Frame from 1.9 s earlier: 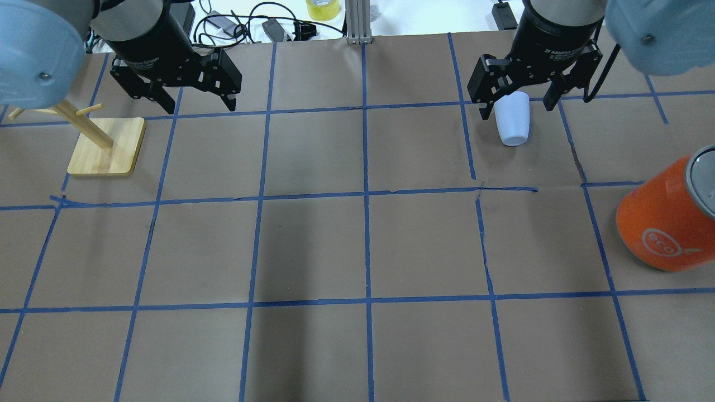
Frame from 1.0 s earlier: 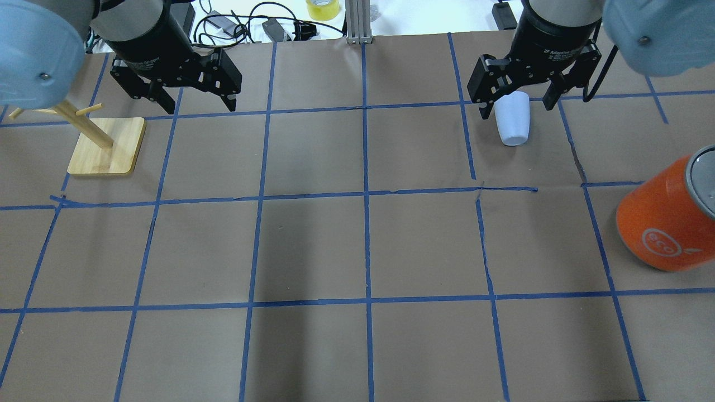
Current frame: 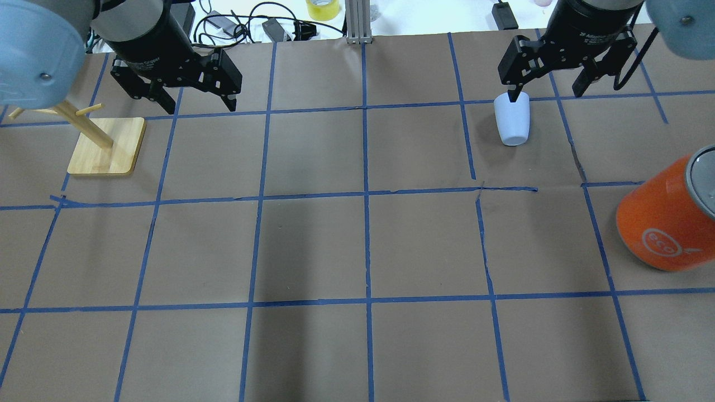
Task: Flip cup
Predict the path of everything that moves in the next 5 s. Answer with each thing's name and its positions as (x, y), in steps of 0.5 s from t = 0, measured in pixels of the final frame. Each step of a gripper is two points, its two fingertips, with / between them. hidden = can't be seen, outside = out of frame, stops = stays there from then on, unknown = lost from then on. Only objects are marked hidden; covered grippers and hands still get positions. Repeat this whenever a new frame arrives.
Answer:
pale blue cup: (512, 118) (512, 118) (512, 118) (512, 118) (512, 118) (512, 118) (512, 116) (513, 113) (503, 100) (438, 103) (388, 125)
robot's right gripper: (513, 97)/(572, 93) (514, 97)/(573, 93) (527, 96)/(580, 96) (515, 95)/(560, 95) (502, 113)/(541, 114) (496, 121)/(534, 121) (494, 123)/(531, 123) (495, 126)/(526, 127) (492, 107)/(522, 105) (420, 119)/(445, 103) (386, 142)/(388, 114)

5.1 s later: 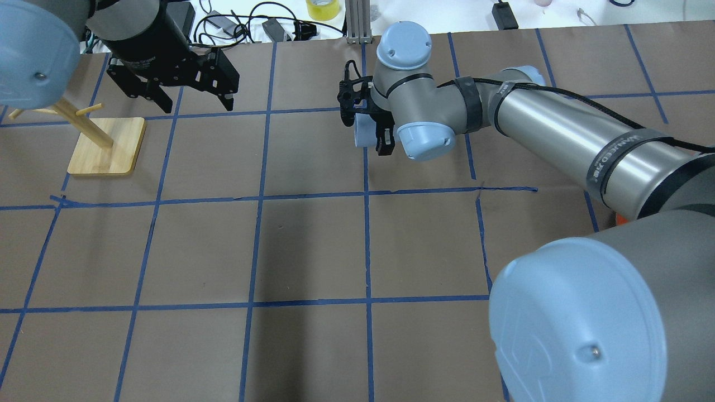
pale blue cup: (379, 130) (340, 155) (327, 162) (325, 162) (323, 161) stops
robot's left gripper: (173, 109)/(229, 106) (173, 109)/(229, 106) (173, 109)/(229, 106) (173, 109)/(229, 106) (173, 109)/(229, 106) (169, 110)/(225, 106) (162, 108)/(217, 101) (194, 126)/(234, 111) (243, 139)/(273, 122) (275, 152)/(297, 133) (288, 160)/(308, 141)
robot's right gripper: (380, 148)/(378, 119) (342, 172)/(339, 144) (328, 180)/(326, 152) (326, 180)/(324, 153) (322, 175)/(325, 141) (343, 162)/(366, 131) (417, 144)/(459, 131) (463, 157)/(513, 150) (472, 151)/(524, 145) (487, 120)/(542, 116) (496, 122)/(552, 119)

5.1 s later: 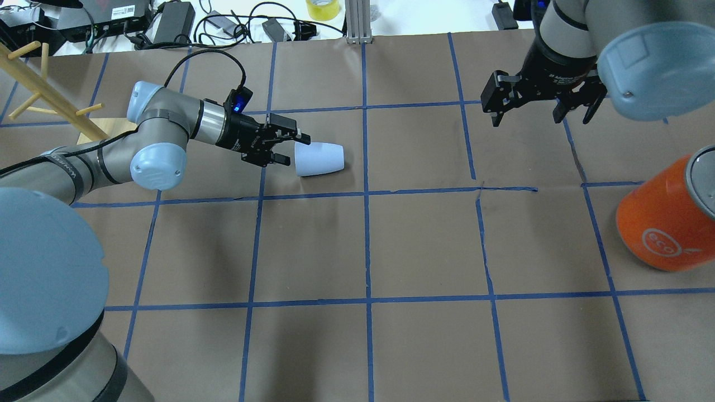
pale blue cup: (318, 159) (319, 158) (321, 156) (312, 150) (285, 137) (260, 132) (236, 132) (212, 133) (207, 131) stops
robot's left gripper: (292, 160)/(310, 140) (308, 158)/(324, 139) (317, 149)/(324, 141) (321, 137)/(322, 136) (302, 118)/(303, 116) (248, 123)/(250, 122) (218, 126)/(221, 126) (217, 128)/(221, 129) (192, 116)/(225, 118) (167, 100)/(217, 103) (146, 107)/(204, 109)

